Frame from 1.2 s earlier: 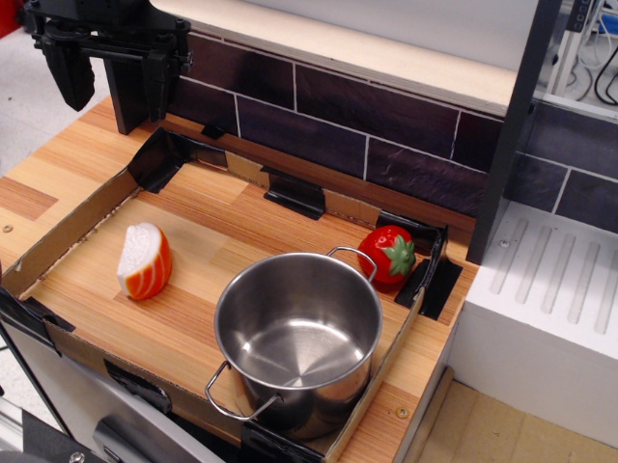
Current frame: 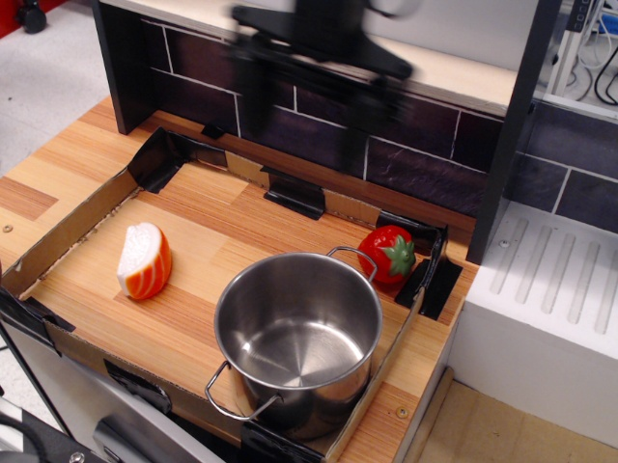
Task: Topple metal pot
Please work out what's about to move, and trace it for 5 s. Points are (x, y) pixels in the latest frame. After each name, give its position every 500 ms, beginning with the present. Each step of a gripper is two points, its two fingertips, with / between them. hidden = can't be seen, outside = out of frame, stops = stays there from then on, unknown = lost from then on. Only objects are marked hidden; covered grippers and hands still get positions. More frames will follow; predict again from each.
metal pot: (297, 341) (297, 341) (297, 341) (297, 341) (295, 341) (292, 339) (283, 333) (288, 327) (293, 323) (294, 313) (301, 297)
black robot gripper: (254, 136)/(348, 169) (326, 187)/(403, 239) (360, 227)/(425, 289) (336, 251)/(395, 310) (322, 252)/(372, 300) (315, 250)/(354, 282) (327, 255)/(350, 272) (325, 249)/(341, 258) (308, 243)/(325, 249) (287, 218)/(326, 228) (267, 177)/(343, 193)

